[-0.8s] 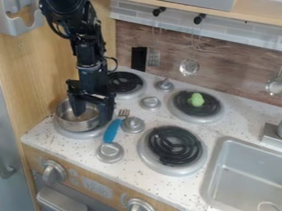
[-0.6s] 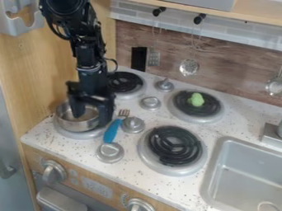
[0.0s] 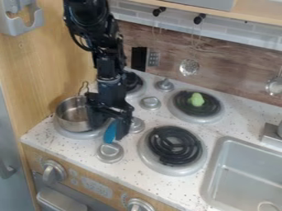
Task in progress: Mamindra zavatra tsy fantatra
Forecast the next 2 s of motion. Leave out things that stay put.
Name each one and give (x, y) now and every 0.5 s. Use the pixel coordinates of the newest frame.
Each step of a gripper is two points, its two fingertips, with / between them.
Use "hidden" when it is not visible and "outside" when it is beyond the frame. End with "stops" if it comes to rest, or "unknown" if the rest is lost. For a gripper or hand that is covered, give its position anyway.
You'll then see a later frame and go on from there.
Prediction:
blue-handled fork: (115, 126) (116, 126) (117, 126) (117, 126) (137, 123)
small steel pot: (78, 115) (77, 113) (83, 104) stops
black robot gripper: (95, 129)/(119, 139) (98, 134)/(123, 143) (103, 137)/(121, 143) (105, 138)/(120, 143) (126, 137)/(140, 142)

